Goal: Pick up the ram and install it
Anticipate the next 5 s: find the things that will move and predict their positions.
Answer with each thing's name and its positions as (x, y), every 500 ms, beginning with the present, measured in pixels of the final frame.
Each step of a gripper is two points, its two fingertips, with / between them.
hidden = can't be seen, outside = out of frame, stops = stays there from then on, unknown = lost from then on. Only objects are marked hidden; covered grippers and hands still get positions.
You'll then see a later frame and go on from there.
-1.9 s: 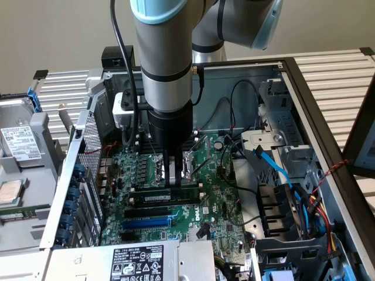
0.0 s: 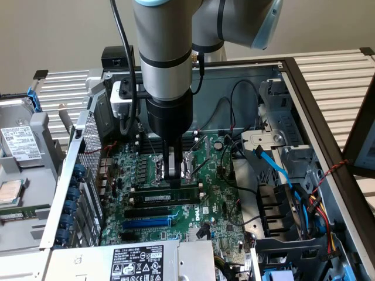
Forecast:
black robot gripper: (175, 187)/(175, 184) (175, 187)/(175, 184) (175, 187)/(175, 184) (175, 187)/(175, 184) (175, 187)/(175, 184) (175, 186)/(175, 184) (182, 186)/(182, 184) (186, 186)/(186, 184) (187, 187)/(187, 185) stops

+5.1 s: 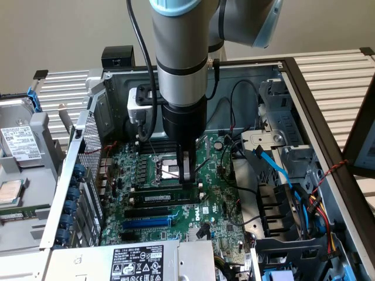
black robot gripper: (187, 189)/(187, 187) (187, 190)/(187, 188) (187, 190)/(187, 188) (187, 190)/(187, 188) (180, 189)/(180, 188) (158, 190)/(158, 188) (148, 192)/(148, 190) (148, 192)/(148, 191) (149, 194)/(149, 192) (148, 189)/(148, 188) (149, 185)/(149, 184)

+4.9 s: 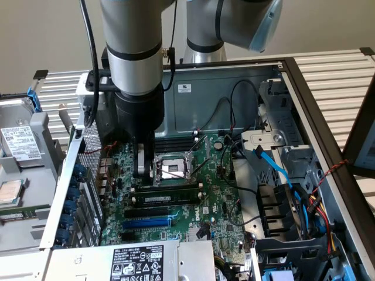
black robot gripper: (148, 186)/(148, 184) (154, 185)/(154, 183) (162, 185)/(162, 183) (171, 184)/(171, 182) (171, 184)/(171, 182) (171, 184)/(171, 182) (171, 184)/(171, 182) (171, 184)/(172, 182) stops

